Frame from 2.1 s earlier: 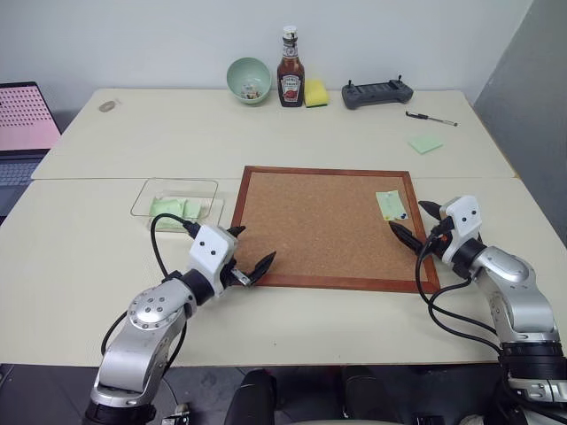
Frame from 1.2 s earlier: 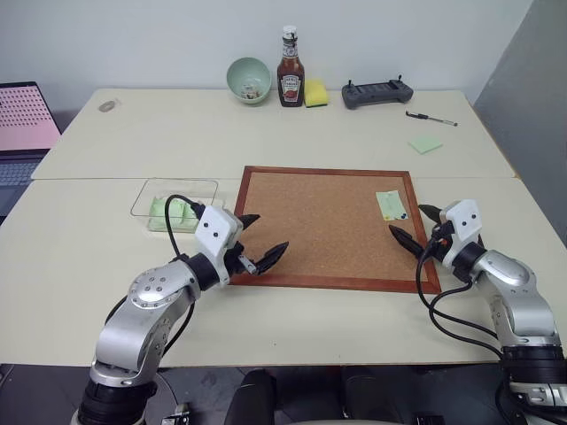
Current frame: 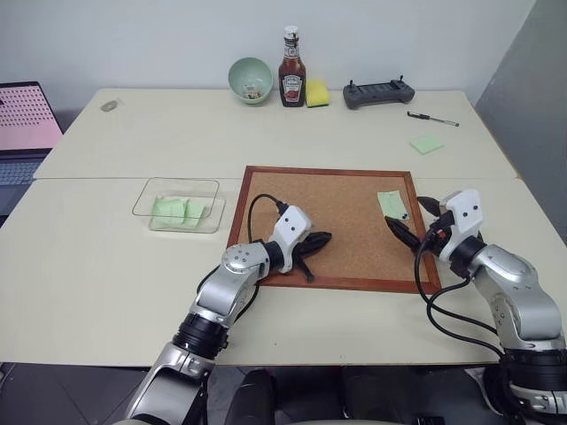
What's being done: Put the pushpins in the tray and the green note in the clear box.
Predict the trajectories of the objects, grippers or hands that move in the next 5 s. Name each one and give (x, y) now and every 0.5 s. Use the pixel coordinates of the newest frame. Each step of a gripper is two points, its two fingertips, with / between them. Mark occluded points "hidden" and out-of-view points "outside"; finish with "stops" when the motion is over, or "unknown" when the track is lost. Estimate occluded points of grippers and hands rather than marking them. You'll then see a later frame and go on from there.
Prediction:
green pushpin: (388, 194) (388, 194) (388, 194) (388, 194) (391, 191) (408, 179) (455, 231) (460, 238) (462, 238) hidden hidden
left gripper: (330, 234)/(332, 236) (339, 236)/(341, 238) (340, 239)/(342, 242) (341, 241)/(343, 243) (342, 241)/(343, 244) (345, 244)/(346, 247) stops
right gripper: (384, 216)/(415, 197) (370, 204)/(398, 189) (375, 199)/(393, 190) (385, 195)/(390, 192) (389, 191)/(393, 188) (405, 179)/(408, 175) (454, 232)/(456, 228) (458, 245)/(463, 234) (447, 249)/(464, 227) (404, 229)/(423, 212) (399, 222)/(413, 211)

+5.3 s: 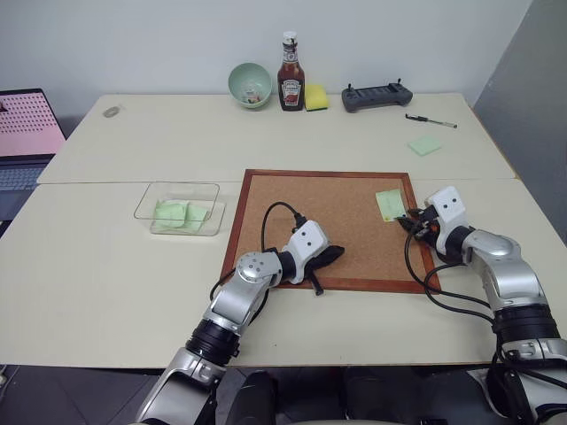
blue pushpin: (403, 216) (405, 218) (406, 210) (416, 205) (462, 234) (467, 248) hidden hidden hidden hidden hidden
right gripper: (396, 218)/(407, 211) (402, 219)/(405, 215) (403, 210)/(406, 207) (413, 205)/(416, 201) (460, 235)/(462, 231) (465, 250)/(474, 239) (455, 256)/(478, 236) (386, 236)/(405, 220) (383, 227)/(397, 217) (385, 222)/(391, 217) (383, 217)/(386, 214)

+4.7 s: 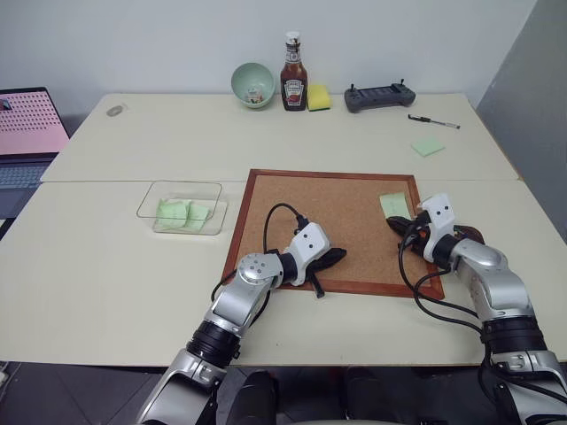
green paper note: (394, 208) (385, 204) (374, 201) (365, 195) (357, 197) (354, 199) (352, 195) (349, 191) (356, 193) (357, 199) (359, 204)
yellow pushpin: (391, 221) (382, 215) (372, 212) (362, 209) (356, 212) (353, 214) (353, 209) (358, 201) hidden hidden hidden
left gripper: (346, 250)/(347, 252) (341, 235)/(350, 238) (334, 216)/(353, 219) (335, 204)/(357, 203) (351, 200)/(363, 197) (359, 195)/(364, 195) (355, 194)/(357, 195) (353, 189)/(355, 190) (352, 188)/(354, 189) (354, 193)/(356, 194) (356, 198)/(358, 199)
right gripper: (386, 220)/(389, 217) (379, 216)/(382, 212) (369, 213)/(371, 209) (358, 211)/(361, 207) (353, 213)/(356, 208) (349, 215)/(352, 210) (349, 211)/(352, 207) (356, 200)/(359, 196) (368, 187)/(370, 184) (399, 206)/(402, 203) (431, 225)/(433, 221)

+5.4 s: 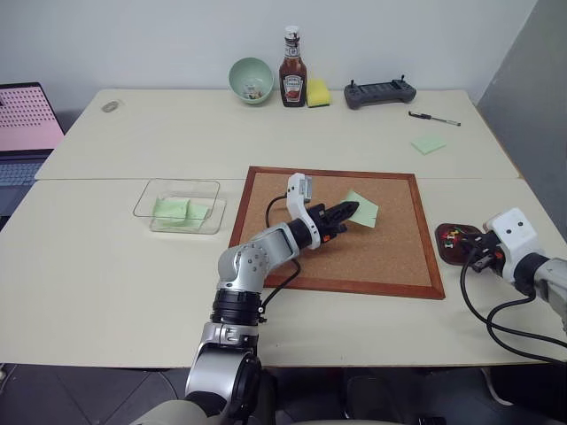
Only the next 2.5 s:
green paper note: (360, 209) (357, 206) (354, 202) (305, 190) (178, 190) (158, 195)
left gripper: (357, 203)/(360, 204) (354, 199)/(357, 200) (350, 195)/(353, 196) (300, 182)/(303, 183) (169, 181)/(174, 182) (152, 189)/(156, 189)
right gripper: (456, 240)/(458, 236) (446, 241)/(459, 225) (436, 236)/(459, 216) (386, 234)/(408, 204) (307, 243)/(315, 202) (287, 253)/(293, 209)

